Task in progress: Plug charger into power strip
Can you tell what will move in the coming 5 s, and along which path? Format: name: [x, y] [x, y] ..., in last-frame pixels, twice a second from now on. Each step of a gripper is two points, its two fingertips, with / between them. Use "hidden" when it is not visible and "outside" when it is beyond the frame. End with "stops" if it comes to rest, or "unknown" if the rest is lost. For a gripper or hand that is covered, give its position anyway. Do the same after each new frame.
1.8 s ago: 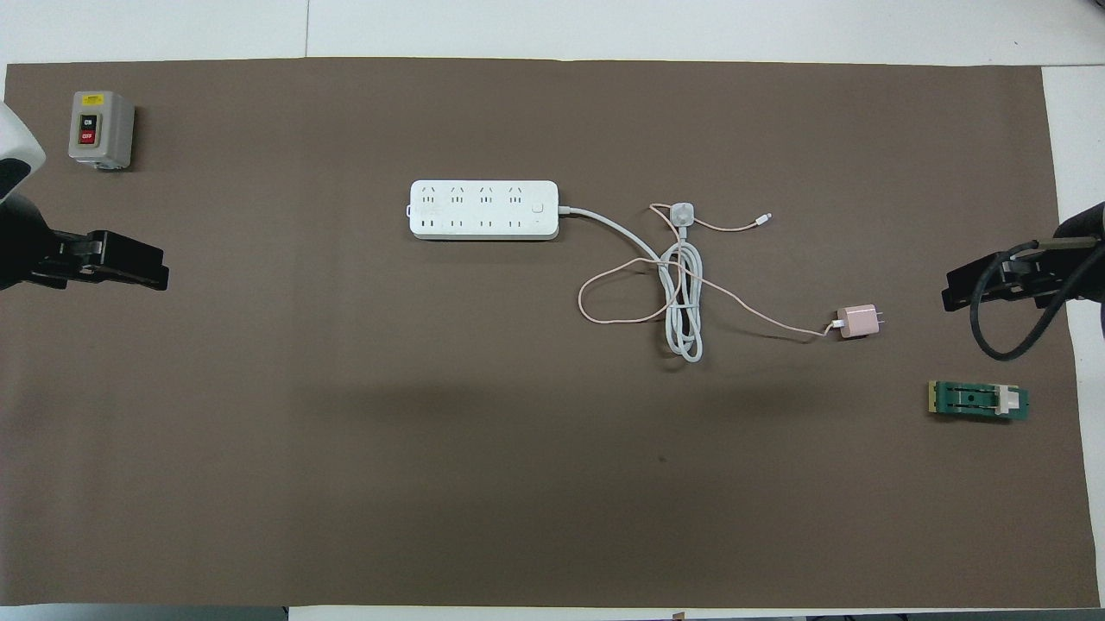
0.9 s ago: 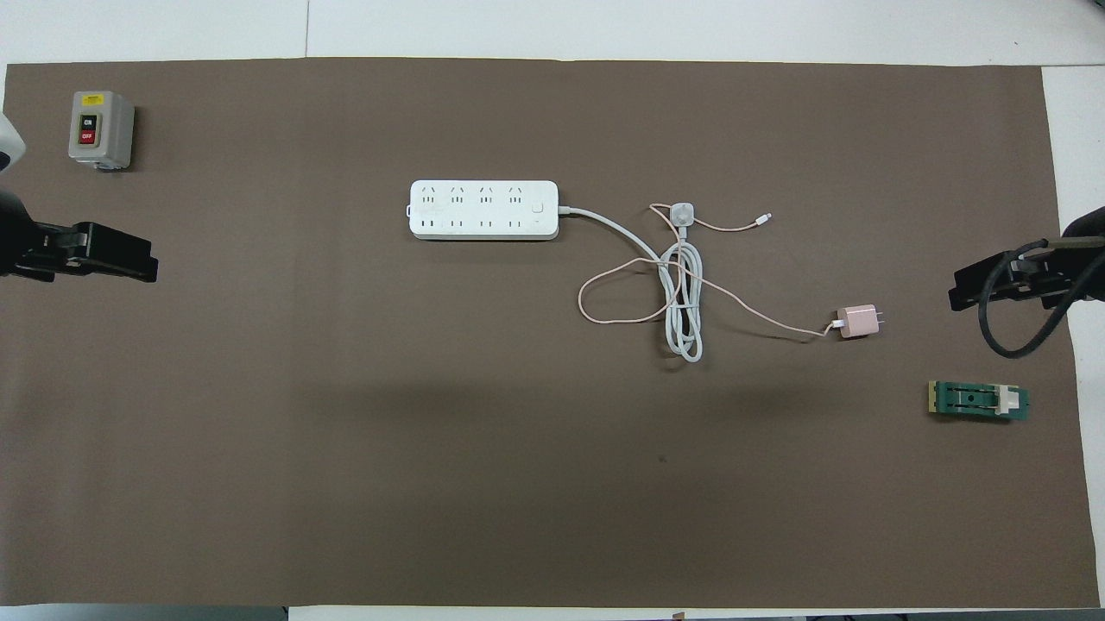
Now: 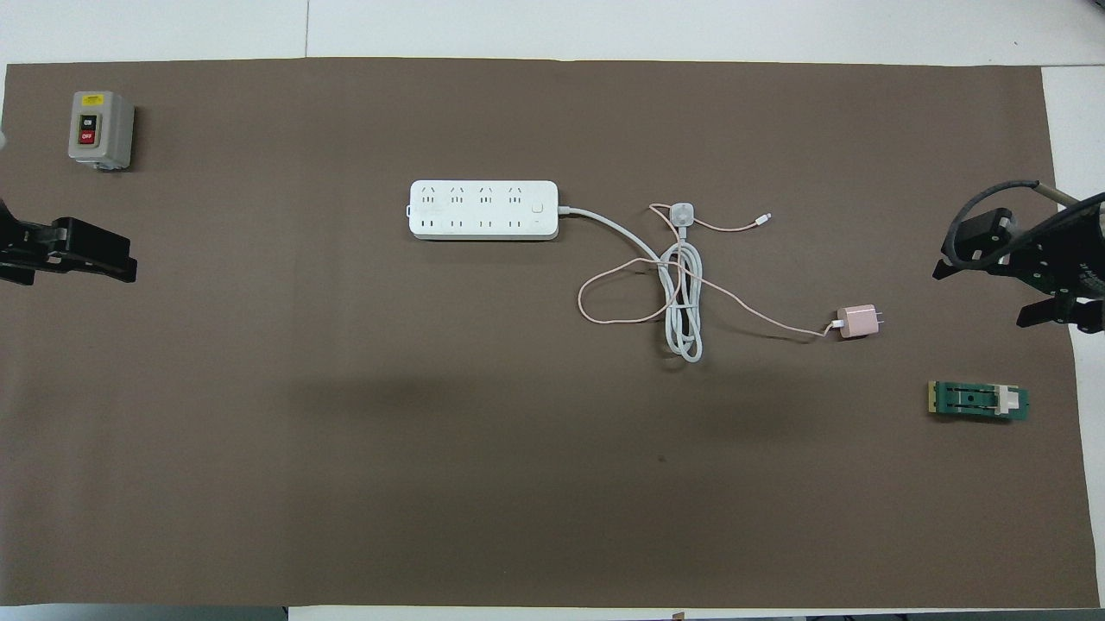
pink charger with cable: [858, 321] [858, 321] [858, 321] [858, 321] [858, 321] [858, 321] [858, 321] [858, 323] [854, 320] [832, 299] [774, 274]
robot's left gripper: [121, 271]/[24, 275] [184, 259]/[97, 262] [313, 235]/[264, 255] [387, 223]/[369, 245] [406, 292]/[400, 306] [403, 267]/[411, 289] [437, 240]/[449, 268] [476, 241]/[487, 265] [505, 241]/[512, 262] [509, 241]/[515, 263] [505, 232]/[513, 253]
robot's right gripper: [1024, 313]/[943, 272] [984, 330]/[933, 260] [951, 321]/[921, 249] [955, 340]/[936, 271] [916, 355]/[893, 291] [891, 358]/[873, 298] [886, 357]/[871, 298] [876, 358]/[861, 301] [865, 344]/[858, 315] [845, 311]/[838, 279] [750, 293]/[745, 258]

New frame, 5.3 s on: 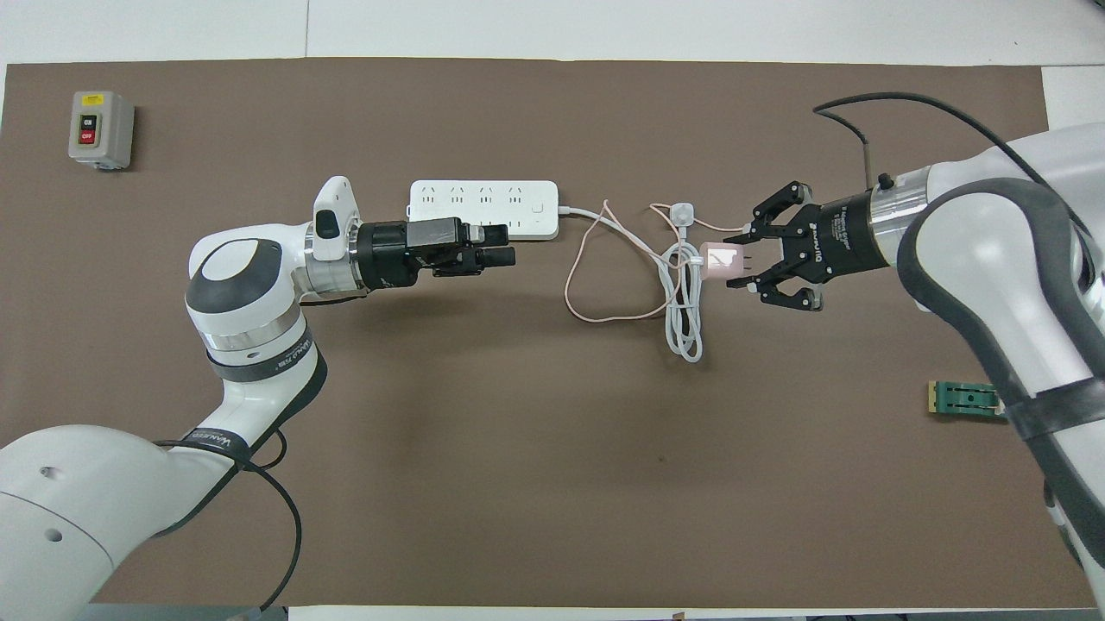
pink charger with cable: [723, 260] [623, 244] [566, 237] [532, 239] [511, 247] [511, 247] [511, 246] [509, 238] [494, 230] [402, 226] [259, 251]
robot's left gripper: [504, 232]/[511, 252] [502, 229]/[508, 250] [501, 225]/[505, 246] [509, 223]/[510, 244] [506, 221]/[507, 241] [498, 220]/[498, 239] [509, 228]/[508, 237] [507, 228]/[507, 234] [503, 220]/[503, 225] [419, 202]/[416, 208] [238, 243]/[228, 250]
robot's right gripper: [686, 269]/[685, 233] [609, 263]/[607, 228] [574, 251]/[574, 217] [525, 269]/[525, 235] [523, 267]/[523, 233] [524, 266]/[524, 232] [525, 264]/[525, 230] [522, 261]/[523, 226] [535, 277]/[535, 208] [582, 285]/[572, 216] [755, 291]/[708, 231]

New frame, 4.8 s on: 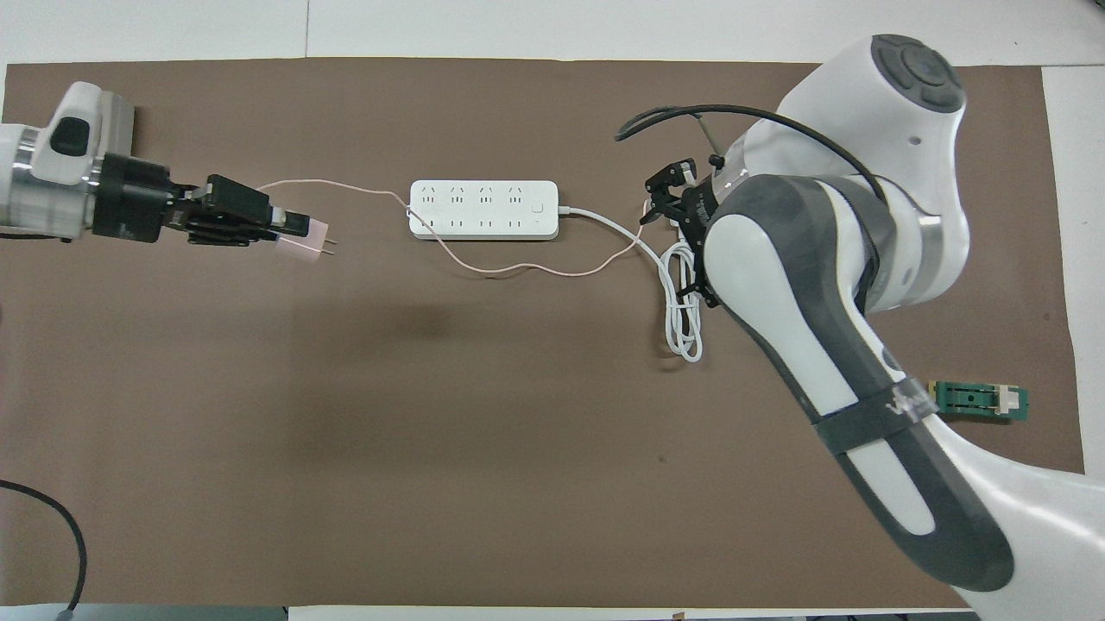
pink charger with cable: [302, 238] [190, 273] [150, 295] [149, 277] [208, 280] [222, 253] [301, 219] [350, 203] [388, 202] [417, 208] [418, 212]
robot's left gripper: [304, 225]/[297, 233] [168, 275]/[152, 281] [160, 283]/[136, 289] [153, 260]/[126, 274] [212, 267]/[184, 286] [215, 237]/[198, 264] [292, 198]/[286, 223] [354, 191]/[356, 213] [384, 193]/[388, 214] [406, 200]/[410, 220] [403, 204]/[407, 225]
robot's right gripper: [683, 289]/[650, 224] [865, 287]/[798, 241] [981, 297]/[892, 272] [999, 297]/[907, 278] [1033, 273]/[940, 260] [1073, 275]/[977, 264] [1074, 284]/[978, 273] stops

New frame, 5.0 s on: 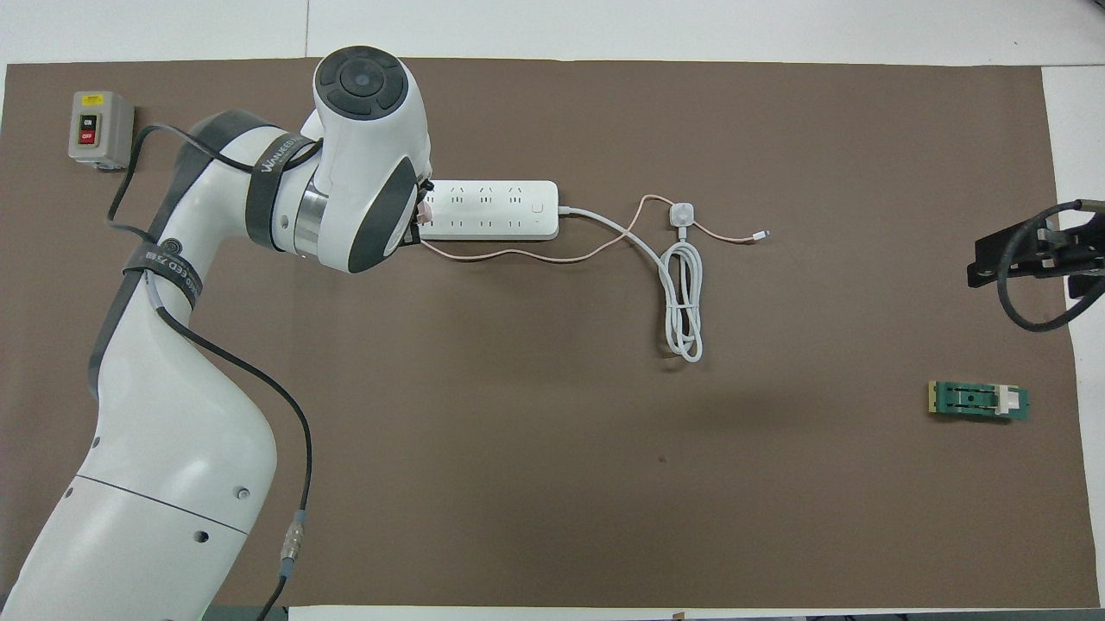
robot's left gripper: [403, 205]/[407, 225] [405, 208]/[407, 228] [406, 208]/[408, 229] [423, 211]/[424, 231] [422, 211]/[423, 232] [417, 211]/[417, 231] [413, 209]/[414, 230] [416, 208]/[417, 228] [418, 209]/[417, 229] [419, 209]/[417, 229] [427, 197]/[422, 228]

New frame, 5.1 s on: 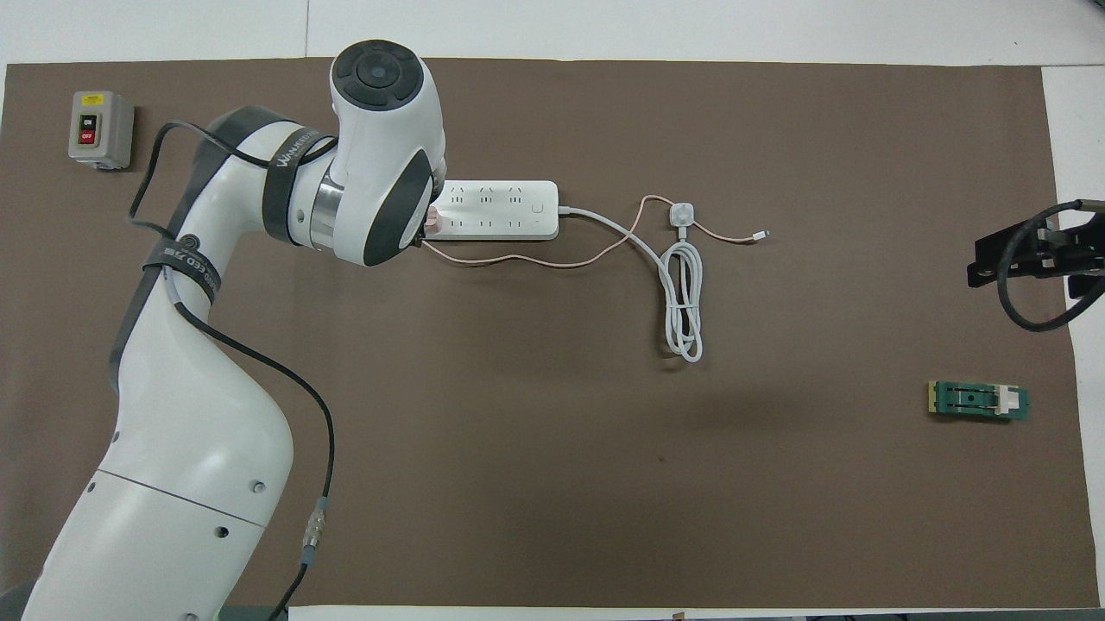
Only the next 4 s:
robot's left gripper: [425, 194]/[418, 231] [334, 147]/[313, 215] [180, 134]/[120, 193] outside [7, 207]/outside [98, 244]/outside [127, 267]/[28, 272] [139, 283]/[39, 287] [145, 284]/[44, 298]

